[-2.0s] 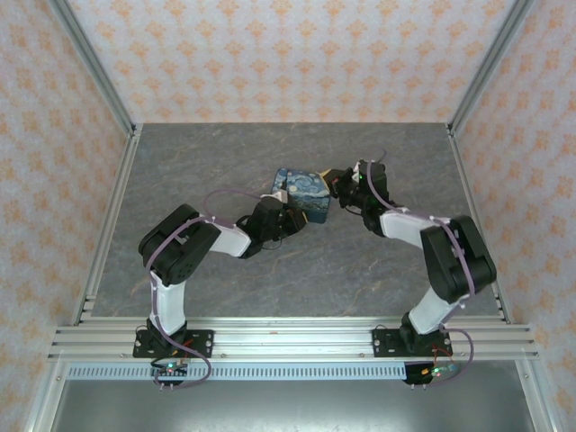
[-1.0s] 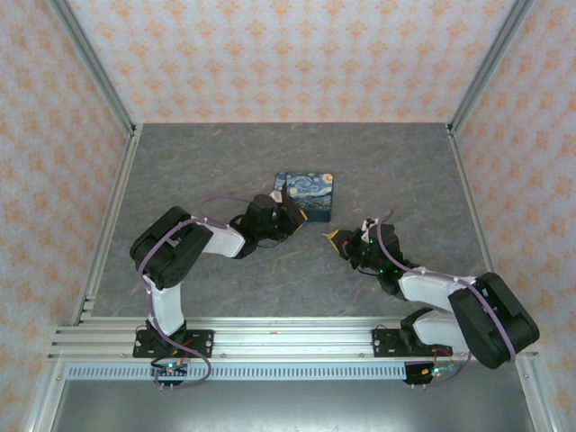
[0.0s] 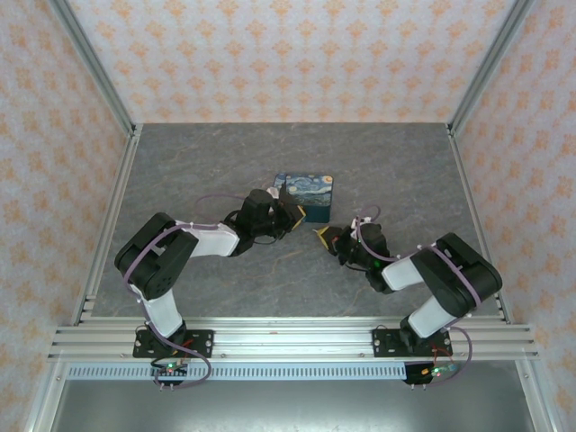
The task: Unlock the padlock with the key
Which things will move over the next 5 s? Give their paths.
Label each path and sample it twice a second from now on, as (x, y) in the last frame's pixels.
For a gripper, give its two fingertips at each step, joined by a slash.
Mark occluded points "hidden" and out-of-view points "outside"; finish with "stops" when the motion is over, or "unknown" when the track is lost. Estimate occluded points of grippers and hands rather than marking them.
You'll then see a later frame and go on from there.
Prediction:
robot's right gripper: (320, 232)/(320, 232) (320, 225)/(320, 225) (319, 225)/(319, 225) (316, 225)/(316, 225) (316, 226)/(316, 226) (317, 225)/(317, 225) (317, 225)/(317, 225) (317, 225)/(317, 225) (318, 220)/(318, 220) stops

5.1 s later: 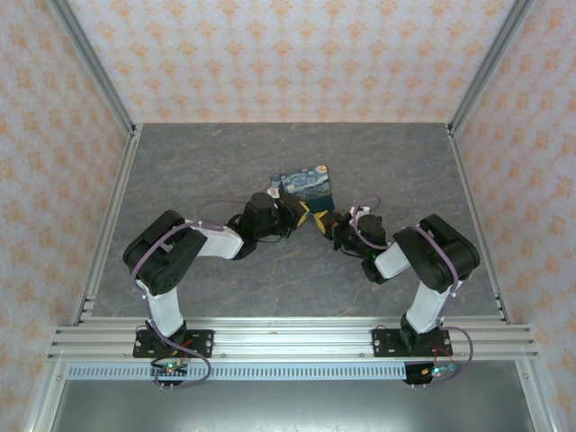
robot's right gripper: (317, 216)/(317, 216) (315, 213)/(315, 213) (312, 208)/(312, 208) (311, 209)/(311, 209) (309, 207)/(309, 207) (311, 206)/(311, 206) (314, 205)/(314, 205) (314, 202)/(314, 202) (319, 211)/(319, 211) (319, 217)/(319, 217) (319, 219)/(319, 219)

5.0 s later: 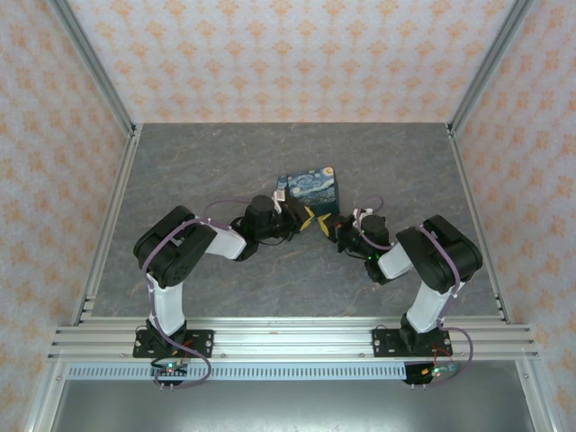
blue Starry Night tin box: (309, 193) (308, 198) (307, 193) (306, 193) (305, 198) (307, 202) (310, 205) stops
small blue padlock: (313, 218) (310, 221) (311, 215) (311, 217) (309, 224) (308, 229) stops
small silver key: (317, 218) (313, 221) (314, 214) (314, 217) (312, 227) (311, 232) hidden hidden hidden hidden hidden
robot's left gripper: (313, 218)/(314, 216) (310, 221)/(311, 219) (312, 212)/(312, 211) (311, 214)/(312, 213) (308, 224)/(309, 223) (307, 227)/(309, 226) stops
robot's right gripper: (319, 219)/(319, 219) (316, 223)/(316, 223) (315, 215)/(315, 215) (314, 214)/(314, 221) (318, 215)/(320, 230) (318, 231)/(329, 235) (312, 240)/(324, 238) (316, 239)/(328, 236) (312, 239)/(322, 236) (313, 237)/(316, 236) (314, 236)/(314, 236)

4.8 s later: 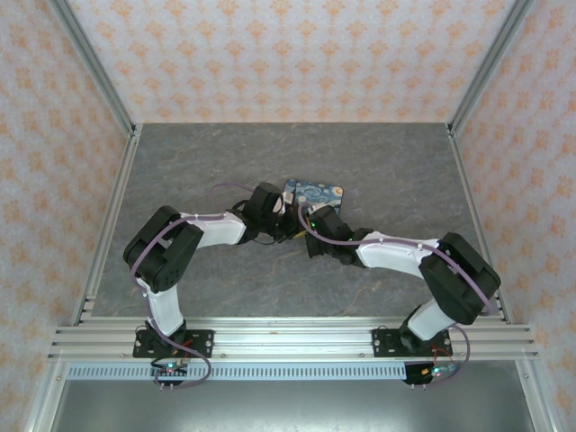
blue Starry Night tin box: (313, 205) (313, 206) (313, 206) (313, 206) (312, 209) (310, 208) (308, 203) (306, 198) stops
small blue padlock: (309, 232) (309, 233) (310, 233) (310, 233) (308, 236) (309, 236) (310, 233) (310, 225) (311, 220) stops
robot's left gripper: (309, 230)/(310, 229) (309, 229)/(310, 229) (309, 230)/(310, 229) (309, 230)/(310, 229) (305, 235)/(307, 234) (296, 243)/(309, 237) (282, 242)/(303, 233) (277, 228)/(299, 218) stops
robot's right gripper: (314, 236)/(314, 236) (313, 237)/(313, 237) (314, 230)/(324, 230) (316, 235)/(326, 233) (321, 233)/(335, 234) (315, 232)/(327, 236) (312, 215)/(324, 221) (315, 215)/(326, 220) (311, 224)/(322, 226) (308, 225)/(319, 227) (313, 225)/(317, 226)

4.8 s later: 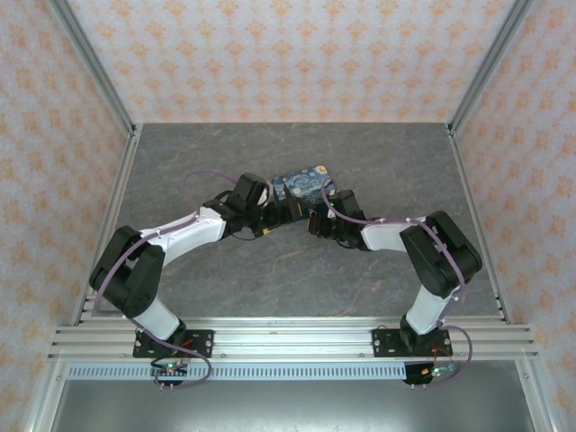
robot's left gripper: (276, 226)/(298, 215) (276, 225)/(298, 215) (272, 219)/(294, 208) (269, 208)/(290, 196) (270, 208)/(291, 196) (268, 206)/(289, 193) (268, 205)/(289, 193) (267, 205)/(288, 192) (258, 206)/(281, 196) (260, 209)/(286, 205) (261, 208)/(287, 205)
robot's right gripper: (311, 225)/(318, 226) (308, 223)/(319, 225) (319, 220)/(330, 223) (316, 222)/(323, 225) (312, 221)/(319, 224) (307, 220)/(313, 222) (306, 220)/(312, 223) (309, 221)/(310, 221) (313, 224)/(313, 224) (317, 225)/(317, 225) (319, 224)/(319, 224)

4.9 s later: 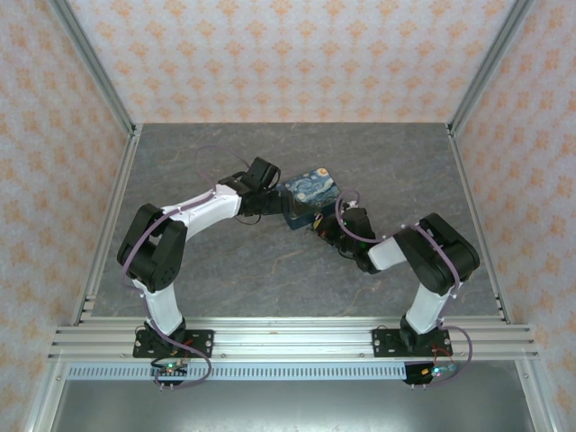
blue Starry Night tin box: (309, 198) (310, 196) (310, 194) (311, 193) (310, 191) (311, 188) (320, 180) (325, 184) (329, 188) (333, 190) (337, 190)
small blue padlock: (317, 220) (318, 218) (319, 216) (320, 214) (320, 212) (323, 208) (335, 197) (336, 206) (338, 211) (341, 213) (347, 212)
small silver key: (312, 228) (313, 226) (314, 224) (315, 222) (315, 220) (319, 215) (333, 204) (332, 213) (334, 217) (337, 220) (343, 219)
robot's left gripper: (261, 208)/(287, 205) (263, 207)/(289, 205) (264, 207)/(289, 204) (265, 206)/(290, 204) (266, 206)/(291, 203) (267, 205)/(291, 203) (258, 221)/(282, 221) (257, 220)/(282, 219) (287, 188)/(313, 188) (290, 194)/(316, 198) (292, 194)/(317, 199)
robot's right gripper: (318, 224)/(318, 224) (320, 222)/(320, 222) (322, 218)/(322, 218) (325, 213)/(325, 213) (325, 210)/(325, 210) (325, 205)/(325, 205) (337, 197)/(337, 197) (339, 208)/(339, 208) (341, 213)/(341, 213) (345, 215)/(345, 215) (348, 212)/(348, 212)

